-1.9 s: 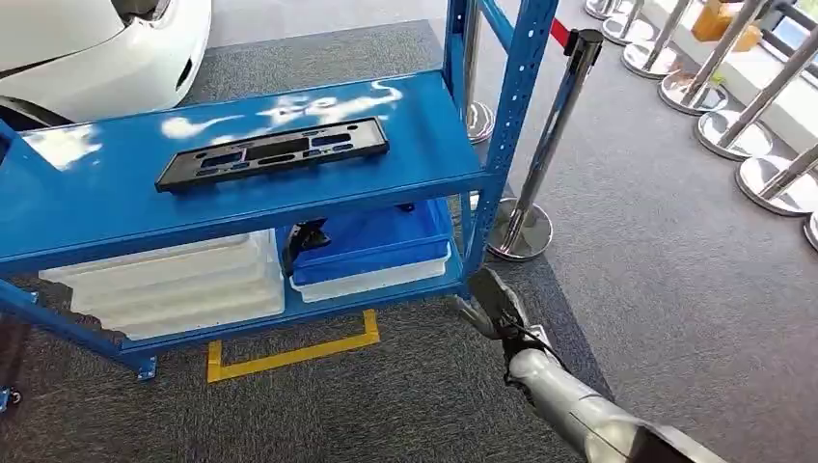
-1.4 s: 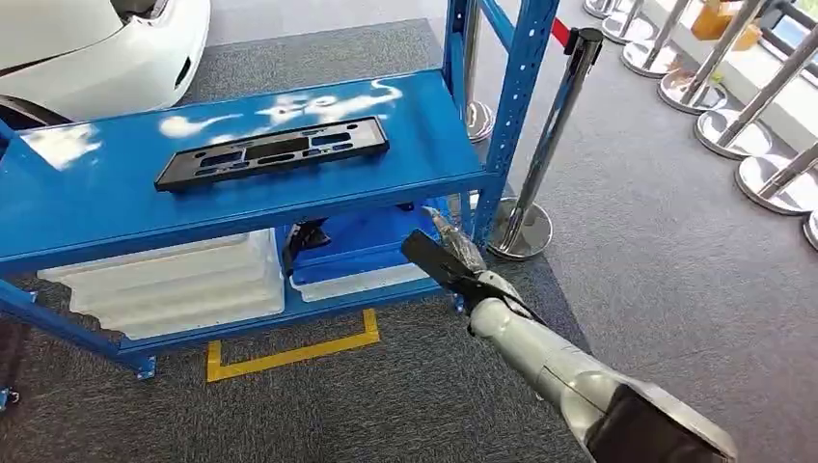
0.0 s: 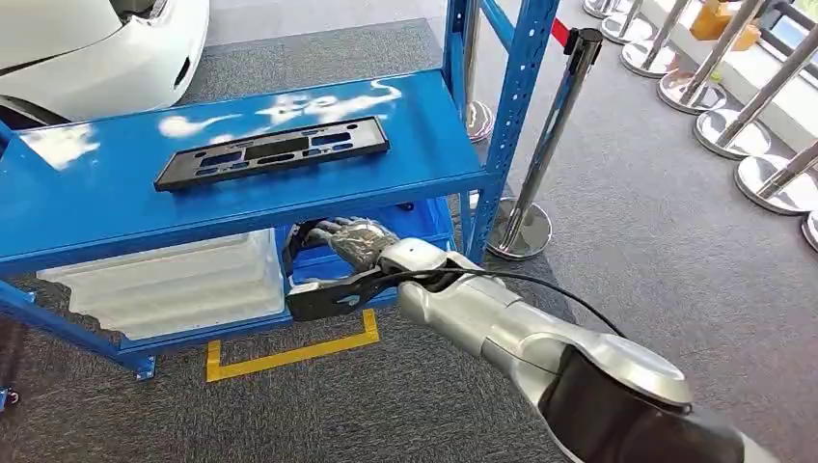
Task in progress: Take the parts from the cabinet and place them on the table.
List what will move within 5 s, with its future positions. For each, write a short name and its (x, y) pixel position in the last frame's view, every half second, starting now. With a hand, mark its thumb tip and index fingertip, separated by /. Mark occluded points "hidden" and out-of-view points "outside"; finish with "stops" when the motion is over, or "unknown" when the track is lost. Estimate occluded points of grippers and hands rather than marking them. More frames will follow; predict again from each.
black license plate holder: (272, 155) (272, 155) (272, 155) (274, 155) (277, 155) (279, 156) (298, 154) (322, 152) (340, 151) (338, 152) (339, 159)
right robot hand: (304, 281)/(304, 233) (308, 275)/(307, 222) (312, 269)/(311, 211) (314, 265)/(313, 206) (315, 262)/(315, 205) (317, 260)/(317, 204) (317, 260)/(318, 204) (317, 261)/(318, 206) (320, 262)/(323, 207) (317, 263)/(320, 207) (312, 261)/(313, 205)

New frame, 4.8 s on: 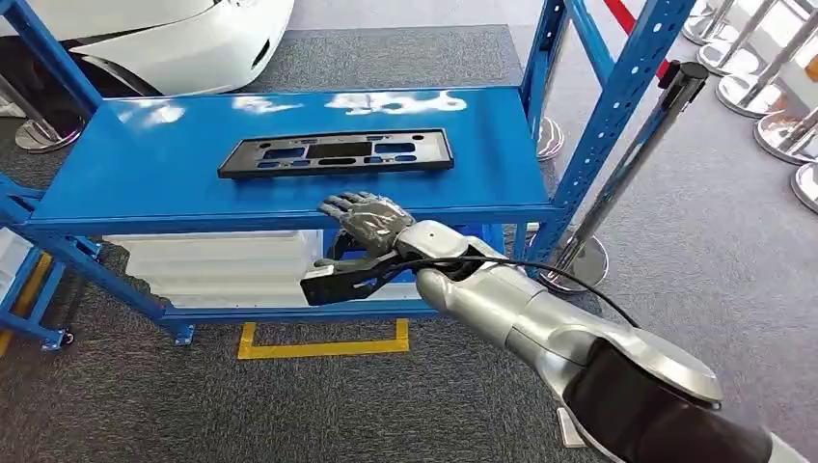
black license plate holder: (337, 152) (322, 167) (313, 190) (313, 216) (317, 237) (344, 239) (345, 240) (346, 240) (359, 242) (379, 244) (375, 231)
right robot hand: (316, 263)/(318, 207) (319, 258)/(323, 202) (316, 260)/(321, 203) (320, 263)/(323, 207) (333, 264)/(336, 210) (343, 266)/(350, 212) (358, 271)/(361, 225) (372, 276)/(373, 238) (389, 274)/(388, 242) (408, 268)/(407, 240) (415, 257)/(410, 231)

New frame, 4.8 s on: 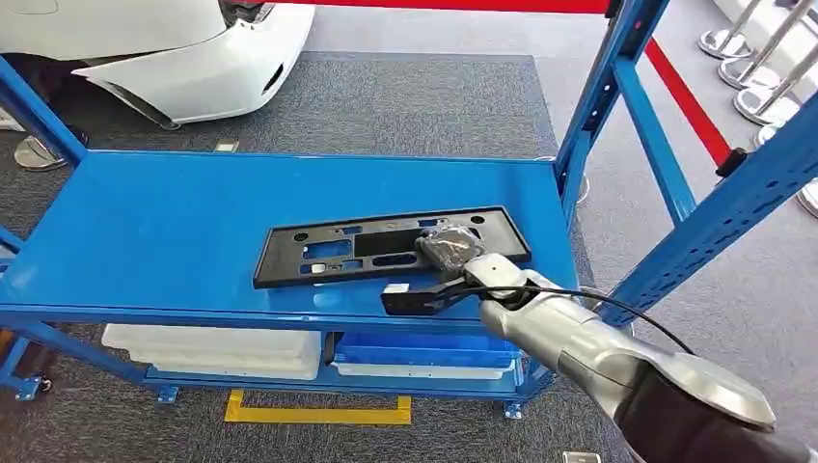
black license plate holder: (391, 246) (399, 190) (504, 97) (488, 102) (363, 135) (332, 146) (329, 148) (332, 149) (330, 148) (327, 146) (338, 140)
right robot hand: (419, 265)/(418, 239) (428, 237)/(433, 215) (477, 192)/(515, 183) (471, 204)/(509, 189) (406, 245)/(435, 212) (388, 253)/(412, 215) (383, 253)/(406, 213) (383, 254)/(405, 216) (379, 253)/(403, 216) (374, 252)/(401, 215) (384, 249)/(409, 214)

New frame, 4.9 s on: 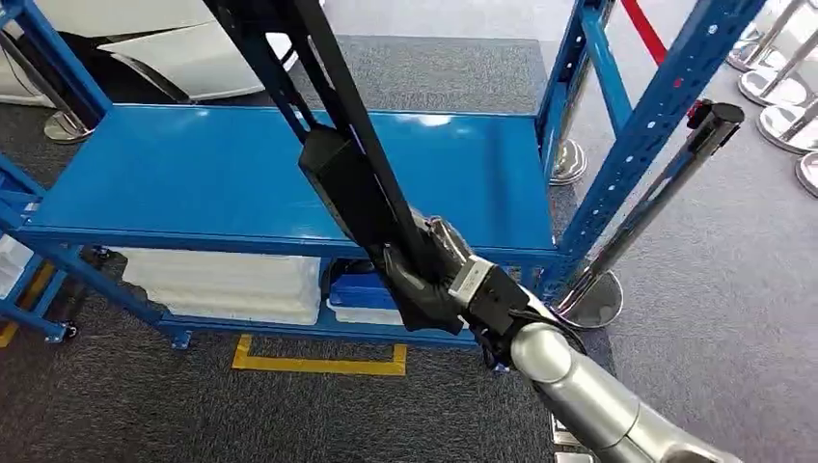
black license plate holder: (340, 141) (332, 140) (334, 138) (337, 138) (361, 141) (338, 139) (346, 143) (333, 142) stops
right robot hand: (386, 249)/(410, 215) (378, 247)/(404, 213) (377, 245)/(405, 213) (379, 245)/(409, 216) (401, 249)/(431, 221) (376, 246)/(407, 218) (386, 249)/(416, 221) (373, 248)/(404, 218) stops

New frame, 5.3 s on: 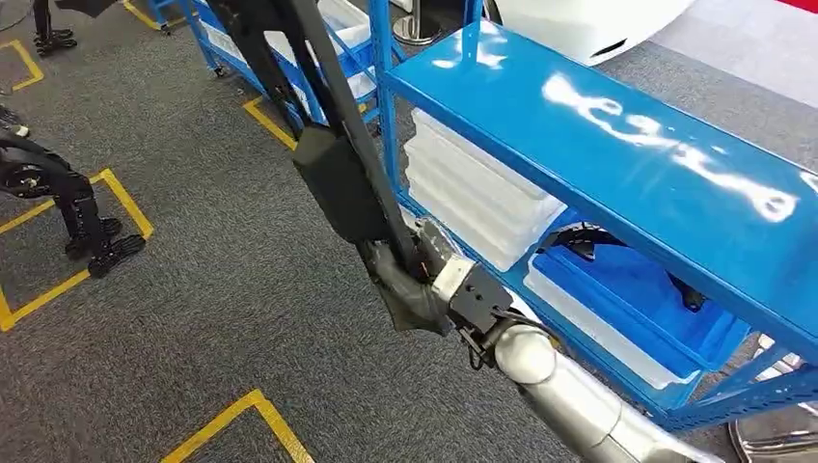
black license plate holder: (335, 141) (326, 139) (336, 141) (325, 141) (315, 142) (303, 143) (283, 145) (252, 141) (234, 137) (225, 132) (237, 125)
right robot hand: (374, 244)/(406, 217) (371, 243)/(397, 212) (377, 243)/(404, 214) (369, 245)/(395, 211) (361, 246)/(386, 209) (355, 247)/(377, 207) (344, 246)/(364, 205) (321, 242)/(339, 199) (306, 238)/(326, 196) (297, 232)/(320, 191) (298, 226)/(325, 189)

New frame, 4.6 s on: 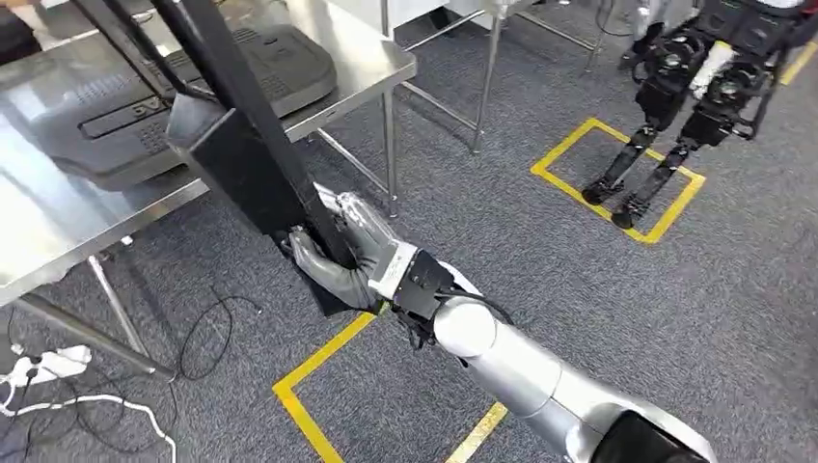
black license plate holder: (224, 130) (240, 124) (240, 118) (272, 111) (302, 88) (325, 88) (330, 92) (349, 95) (354, 102) (386, 97) (371, 95)
right robot hand: (295, 230)/(318, 189) (299, 225)/(327, 189) (294, 220)/(326, 187) (312, 212)/(346, 183) (325, 189)/(351, 156) (339, 182)/(366, 153) (336, 184)/(367, 156) (349, 185)/(380, 156) (357, 192)/(386, 162) (383, 187)/(413, 157) (367, 183)/(397, 155)

